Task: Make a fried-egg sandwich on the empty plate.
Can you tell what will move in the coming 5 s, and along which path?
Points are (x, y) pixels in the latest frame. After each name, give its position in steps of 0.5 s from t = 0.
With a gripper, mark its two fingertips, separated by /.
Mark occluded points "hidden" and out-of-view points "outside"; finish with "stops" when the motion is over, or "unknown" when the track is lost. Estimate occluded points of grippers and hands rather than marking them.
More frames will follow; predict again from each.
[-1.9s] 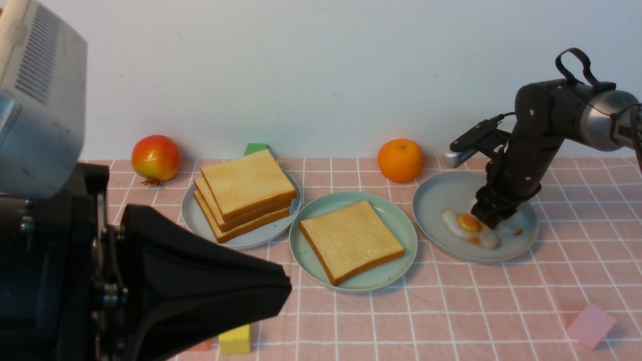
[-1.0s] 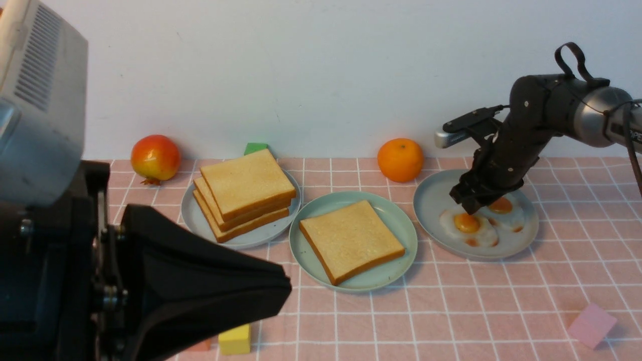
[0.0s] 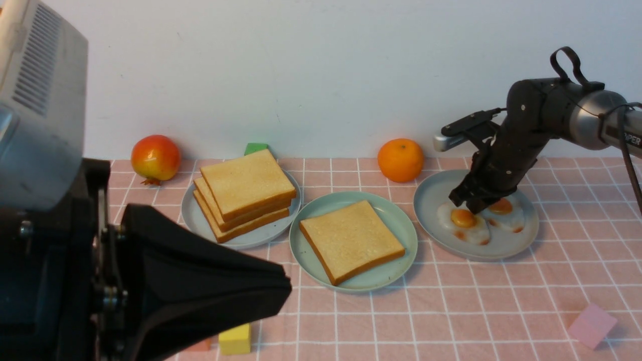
fried egg: (464, 223) (462, 225) (461, 228) (459, 231) (459, 231) (459, 231) (457, 233) (454, 235) (454, 235) (454, 235) (455, 227)
robot's right gripper: (472, 210)/(478, 207) (471, 210)/(471, 210) (473, 195)/(473, 195) (478, 194)/(478, 194) (463, 215)/(478, 211) (464, 215)/(475, 212) (462, 217)/(471, 215) (462, 218)/(473, 216) (464, 224)/(475, 222) (465, 227)/(476, 225) (464, 225)/(466, 225)

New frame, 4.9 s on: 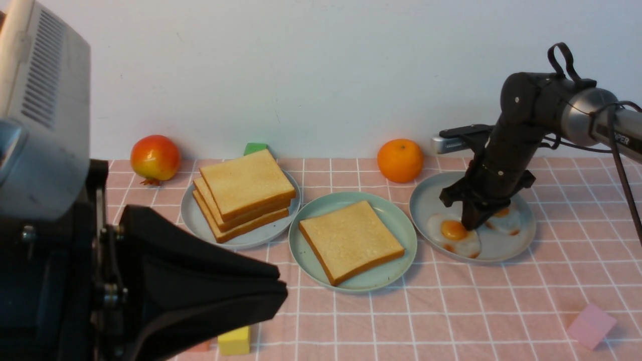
fried egg: (453, 235) (463, 195) (414, 197) (355, 222) (349, 229) stops
slice of toast: (247, 185) (247, 185) (247, 185) (247, 185) (247, 185) (247, 185) (247, 185) (247, 185) (245, 184) (240, 174) (254, 148)
robot's left gripper: (269, 286)/(274, 301) (269, 286)/(274, 301) (241, 268)/(248, 281) (191, 249)/(198, 257) (191, 249)/(198, 257) (207, 271)/(209, 272) (230, 235)/(231, 235) (242, 197)/(261, 209) (240, 203)/(252, 215) (243, 193)/(244, 193) (240, 159)/(240, 159)
robot's right gripper: (466, 226)/(469, 225) (469, 205)/(471, 205) (462, 171)/(464, 171) (366, 205)/(368, 205) (364, 215)/(370, 213) (441, 145)/(453, 140) outside outside outside outside outside

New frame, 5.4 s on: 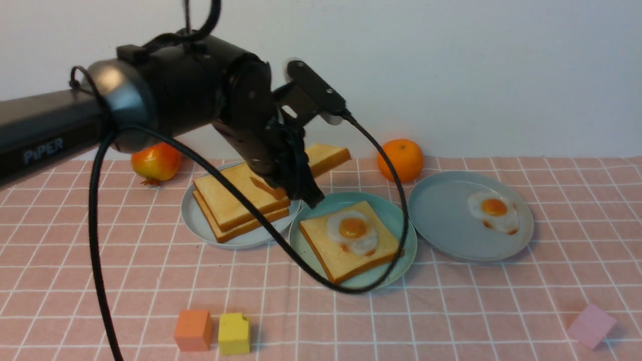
slice of toast: (300, 168) (351, 204) (354, 221) (354, 226) stops
robot's left gripper: (295, 180)/(295, 180) (344, 215)/(345, 216) (348, 242)/(348, 243) (353, 246)/(357, 252) (354, 206)/(366, 217) (250, 203)/(251, 204) (95, 317)/(95, 319) outside outside stops

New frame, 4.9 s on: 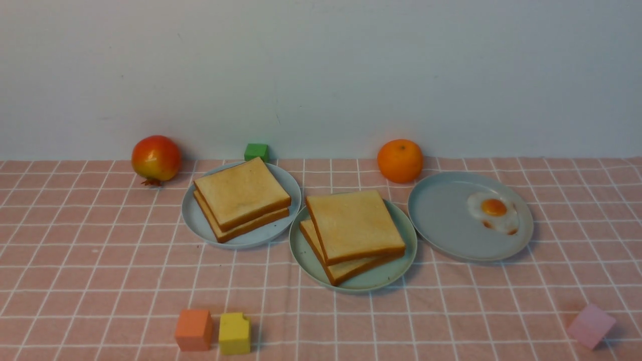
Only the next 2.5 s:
robot's left gripper: outside (112, 346)/(113, 347) outside stops

